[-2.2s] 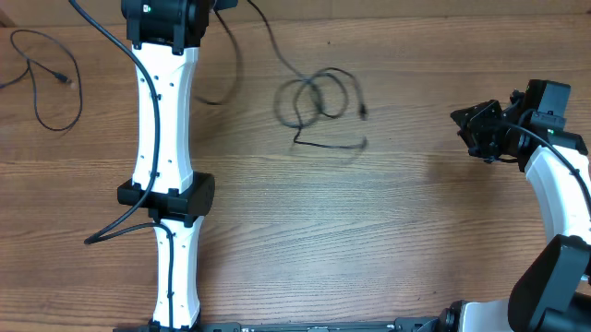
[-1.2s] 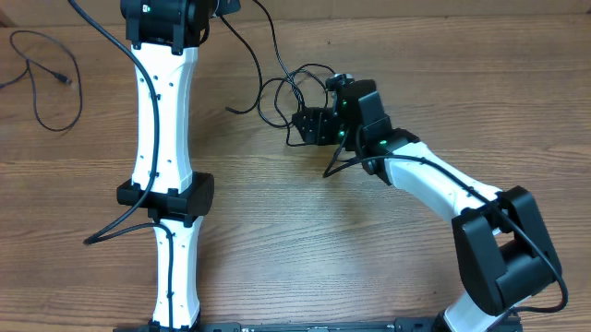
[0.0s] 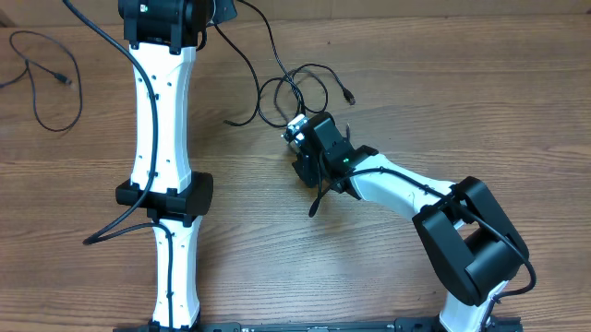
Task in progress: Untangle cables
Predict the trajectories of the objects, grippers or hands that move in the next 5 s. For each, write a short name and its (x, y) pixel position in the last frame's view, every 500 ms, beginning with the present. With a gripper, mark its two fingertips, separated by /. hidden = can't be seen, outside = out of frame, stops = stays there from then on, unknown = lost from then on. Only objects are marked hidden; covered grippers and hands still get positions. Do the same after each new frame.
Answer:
black cable with dark plugs: (268, 71) (212, 55) (210, 53) (220, 55) (227, 56) (229, 56) (237, 58) (245, 60) (207, 69) (194, 74) (207, 100)
black cable with silver USB plug: (314, 107) (384, 121) (398, 123) (392, 132) (388, 138) (388, 138) (404, 135) (420, 132) (510, 108) (526, 120) (476, 131)
robot's left gripper: (208, 5)/(208, 5) outside outside outside outside outside outside outside (56, 29)/(56, 29) (37, 27)/(37, 27) (188, 34)/(188, 34)
robot's right gripper: (306, 158)/(307, 158) (512, 154)/(512, 154) (529, 163)/(529, 163) (476, 127)/(487, 136) (401, 94)/(435, 105) (337, 120)/(370, 108) (346, 142)/(353, 138) (441, 136)/(441, 136) (573, 135)/(573, 135) outside (427, 92)/(427, 92)

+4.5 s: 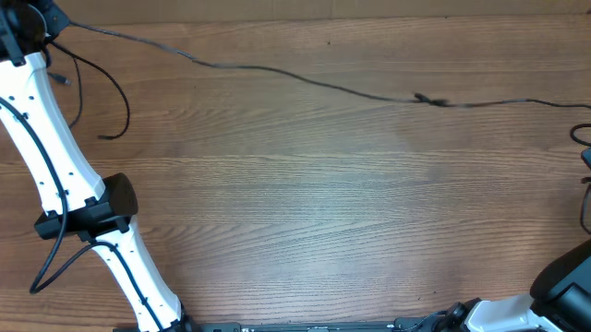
black cable with dark plugs: (194, 74) (207, 100) (221, 126) (236, 142) (241, 147) (244, 143) (249, 129) (232, 110) (188, 90) (149, 69) (134, 52)
black cable with silver USB plug: (526, 120) (476, 131) (426, 143) (406, 148) stops
robot's left gripper: (37, 27)/(37, 27) (188, 34)/(188, 34) (202, 82)/(202, 81) (220, 112)/(227, 111) (214, 130)/(257, 126) (235, 159)/(269, 161) (254, 160)/(254, 160) (230, 116)/(230, 116) (203, 91)/(203, 91) (150, 45)/(150, 45) (147, 39)/(147, 39)
robot's right gripper: outside (427, 92)/(427, 92) (411, 107)/(414, 108) (412, 106)/(422, 109) (410, 109)/(425, 114) (408, 111)/(426, 116) (407, 111)/(428, 117) (398, 110)/(436, 121) stops

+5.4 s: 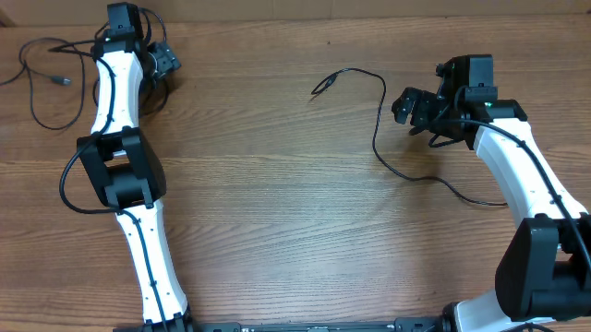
black cable with silver USB plug: (406, 148) (406, 148) (406, 148) (406, 148) (406, 148) (406, 148) (402, 147) (390, 144) (356, 150) (365, 155) (364, 155)
robot's left gripper: (145, 85)/(172, 66) (102, 59)/(142, 29) (169, 41)/(222, 26) (245, 42)/(290, 41) (315, 69)/(346, 87) (334, 85)/(349, 95) (344, 96)/(348, 99) (348, 103)/(350, 104) (383, 118)/(383, 118) (389, 120)/(389, 120) (367, 122)/(388, 104)
robot's right gripper: (398, 110)/(436, 121) (398, 110)/(436, 121) (398, 110)/(436, 121) (388, 111)/(424, 123) (468, 130)/(491, 165) (493, 178)/(513, 219) (501, 200)/(516, 231) (463, 180)/(463, 180) (375, 151)/(375, 151) (372, 140)/(377, 141) (367, 143)/(379, 147)

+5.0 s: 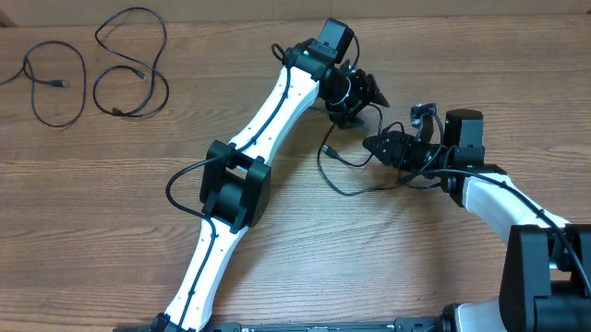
black cable with silver USB plug: (364, 155) (370, 156) (377, 156) (380, 157) (379, 157) (374, 155) (338, 138) (252, 104) (150, 161) (48, 219) (26, 212)
robot's left gripper: (367, 122)/(388, 104) (351, 122)/(384, 97) (370, 131)/(409, 121) (396, 154)/(438, 166) (406, 165)/(438, 182) (412, 180)/(414, 181) (364, 152)/(364, 152) (243, 60)/(244, 60) (29, 105)/(29, 105) outside (9, 192)/(9, 191)
robot's right gripper: (367, 143)/(379, 147) (389, 134)/(424, 148) (471, 105)/(507, 136) (494, 109)/(525, 145) (539, 109)/(562, 152) stops

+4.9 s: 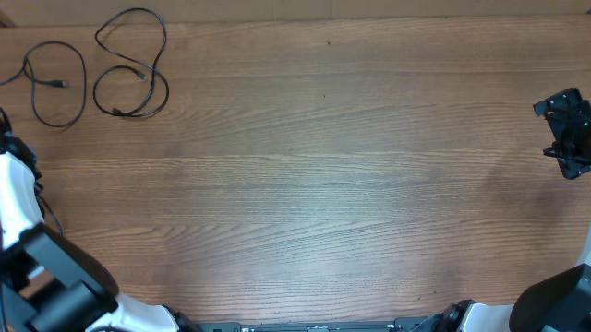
robot's left gripper: (2, 193)/(2, 193) (31, 180)/(55, 142) (37, 47)/(85, 22) (73, 24)/(131, 5) (61, 39)/(125, 17) (51, 83)/(117, 61) (110, 150)/(164, 132) (119, 164)/(172, 147) (133, 224)/(189, 218) (159, 195)/(208, 195) (166, 195)/(213, 196)

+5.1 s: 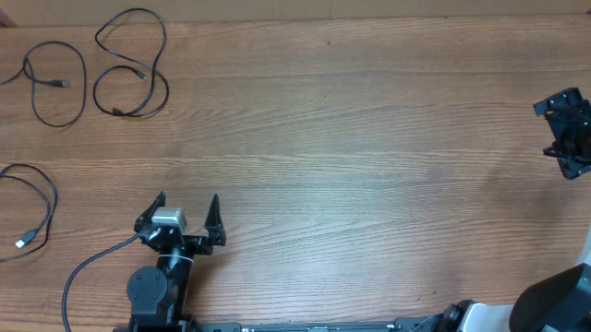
robot's right gripper: (539, 110)/(561, 154) (539, 110)/(561, 154) (539, 110)/(561, 154) (539, 110)/(561, 154) (527, 110)/(554, 150) (475, 66)/(525, 81) (445, 136)/(494, 139) (428, 169)/(475, 165) (428, 182)/(476, 175) (421, 190)/(465, 188) (418, 192)/(466, 187)

